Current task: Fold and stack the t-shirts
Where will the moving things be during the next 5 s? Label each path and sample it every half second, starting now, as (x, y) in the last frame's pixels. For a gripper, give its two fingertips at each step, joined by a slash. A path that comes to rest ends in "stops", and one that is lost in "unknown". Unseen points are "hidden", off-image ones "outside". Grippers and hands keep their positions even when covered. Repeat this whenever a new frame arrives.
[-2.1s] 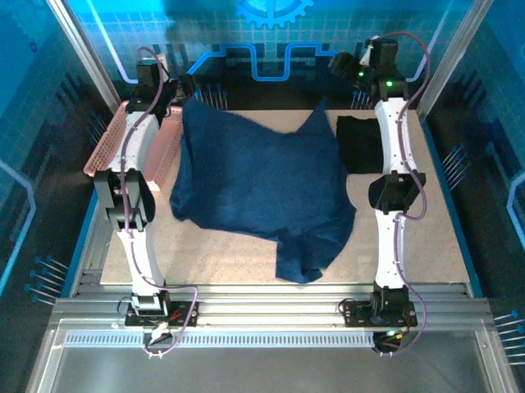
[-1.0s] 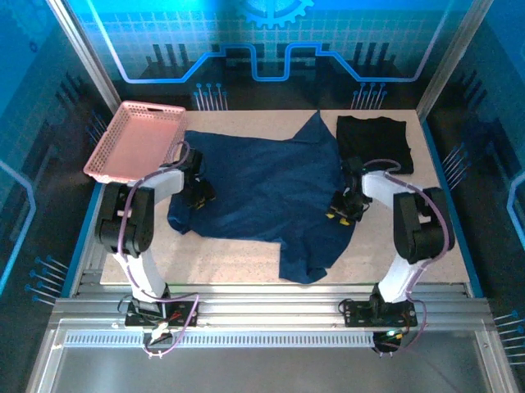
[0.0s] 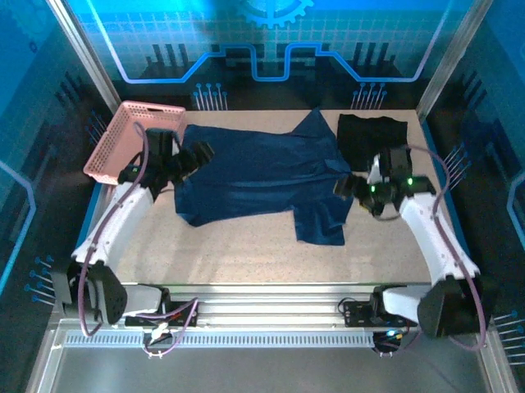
robot's left gripper: (188, 169)/(208, 154) (173, 215)/(191, 198) (171, 224)/(186, 206) (181, 215)/(195, 203) (185, 213)/(199, 210) (187, 218)/(190, 218) (166, 235)/(170, 233) (167, 244)/(179, 231) (176, 237)/(183, 226) (178, 235)/(178, 235) (169, 237)/(169, 237)
robot's right gripper: (338, 192)/(358, 204) (333, 235)/(345, 243) (346, 234)/(347, 234) (354, 231)/(355, 231) (354, 231)/(355, 232) (356, 229)/(356, 229) (361, 224)/(361, 225) stops

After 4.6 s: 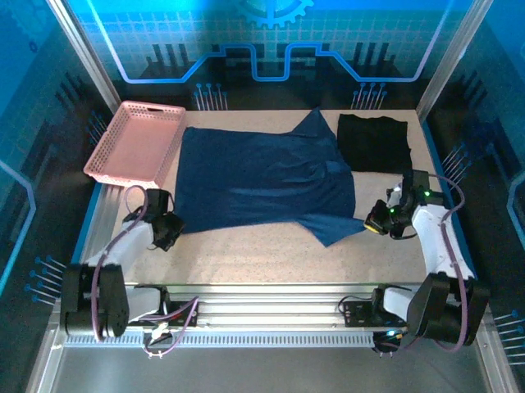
navy blue t-shirt: (267, 179) (266, 185) (264, 192) (263, 199) (264, 192) (264, 189) stops
robot's left gripper: (176, 233)/(177, 233) (169, 240)/(169, 239) (162, 242)/(162, 241) (156, 249)/(156, 249) (156, 229)/(156, 228) (158, 222)/(159, 222) (155, 226)/(171, 211) (187, 223)/(204, 208) (186, 239)/(203, 223) (183, 239)/(198, 224) (184, 223)/(198, 207)
robot's right gripper: (366, 225)/(367, 225) (361, 221)/(361, 222) (371, 234)/(372, 235) (371, 243)/(371, 243) (358, 196)/(358, 196) (357, 178)/(358, 178) (344, 162)/(344, 162) (318, 151)/(320, 151) (314, 159)/(330, 164) (328, 209)/(334, 213) (330, 209)/(335, 212)

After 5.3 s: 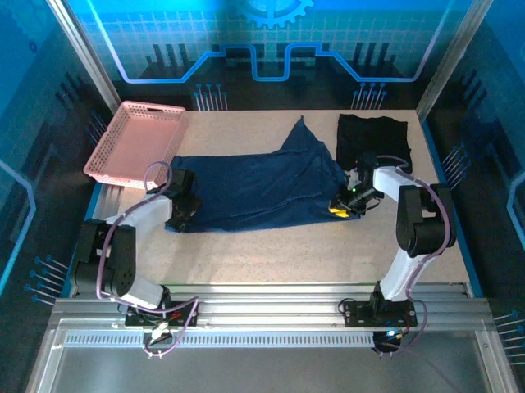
navy blue t-shirt: (262, 186) (262, 186) (262, 186) (262, 186) (262, 186) (265, 188) (272, 195) (278, 202) stops
robot's left gripper: (181, 222)/(194, 206) (180, 224)/(192, 206) (188, 226)/(200, 209) (188, 219)/(200, 202) (182, 203)/(192, 184) (194, 196)/(206, 180) (199, 232)/(205, 226) (201, 245)/(208, 239) (196, 226)/(212, 210) (193, 205)/(215, 191) (183, 190)/(214, 186)
robot's right gripper: (331, 210)/(336, 213) (334, 208)/(339, 211) (334, 209)/(339, 212) (334, 210)/(339, 213) (333, 211)/(339, 214) (334, 206)/(340, 210) (336, 211)/(340, 213) (350, 231)/(354, 233) (338, 215)/(348, 221) (332, 213)/(338, 218) (325, 194)/(325, 195)

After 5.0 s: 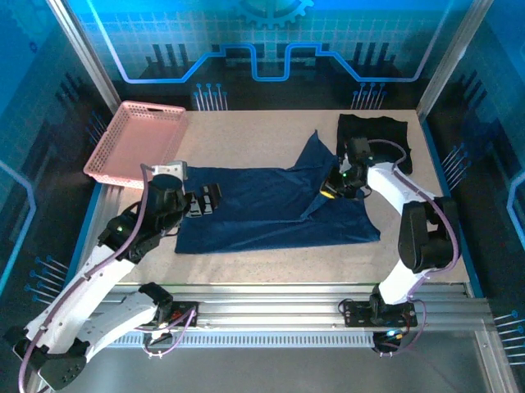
navy blue t-shirt: (279, 202) (279, 202) (279, 202) (279, 202) (280, 203) (283, 205) (285, 211) stops
robot's left gripper: (182, 191)/(213, 188) (186, 200)/(217, 198) (189, 214)/(219, 210) (190, 221)/(218, 214) (203, 235)/(223, 226) (202, 248)/(218, 237) (196, 246)/(216, 232) (175, 190)/(196, 176) (181, 185)/(198, 176) (190, 184)/(194, 182) (193, 187)/(194, 187)
robot's right gripper: (323, 192)/(324, 192) (305, 185)/(306, 185) (290, 188)/(291, 188) (282, 182)/(297, 188) (340, 211)/(344, 214) (347, 218)/(351, 221) (349, 223)/(356, 229) (328, 148)/(350, 155) (325, 151)/(346, 157) (325, 136)/(345, 143) (319, 135)/(336, 143)

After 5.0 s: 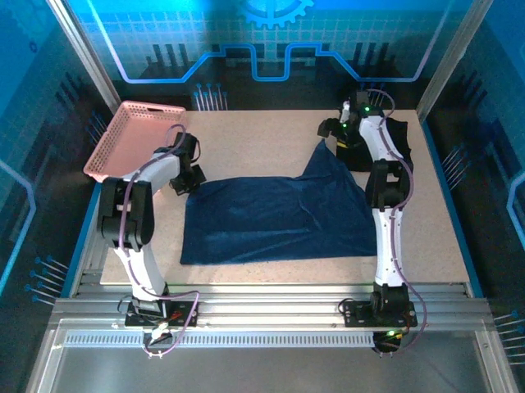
robot's left gripper: (193, 188)/(194, 187) (199, 188)/(199, 188) (199, 187)/(199, 187) (199, 187)/(199, 187) (199, 187)/(199, 187) (199, 188)/(199, 187) (197, 178)/(197, 178) (191, 175)/(191, 175) (184, 186)/(185, 186) (182, 198)/(182, 198) (179, 205)/(179, 205)
robot's right gripper: (319, 135)/(336, 143) (314, 138)/(329, 143) (319, 135)/(321, 136) (319, 135)/(324, 137) (319, 136)/(326, 139) (321, 137)/(322, 137) (326, 114)/(327, 114) (330, 119)/(331, 119) (344, 141)/(345, 141) (351, 171)/(351, 171) (365, 184)/(365, 184)

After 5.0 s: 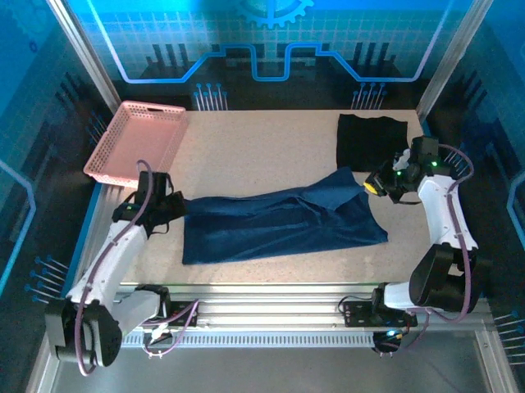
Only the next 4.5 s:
navy blue t-shirt: (285, 221) (287, 225) (288, 228) (287, 228) (287, 228) (287, 228) (295, 224) (298, 220) (297, 217) (296, 215)
robot's left gripper: (179, 205)/(179, 205) (184, 223)/(184, 223) (182, 237)/(183, 237) (166, 234)/(185, 218) (182, 226)/(198, 216) (191, 221)/(201, 215) (191, 216)/(191, 216) (191, 211)/(201, 203) (209, 209)/(211, 208) (191, 201)/(191, 201)
robot's right gripper: (365, 184)/(366, 184) (368, 195)/(368, 196) (369, 216)/(370, 216) (370, 221)/(375, 227) (341, 188)/(355, 198) (330, 197)/(345, 199) (346, 192)/(347, 193) (352, 188)/(352, 188) stops

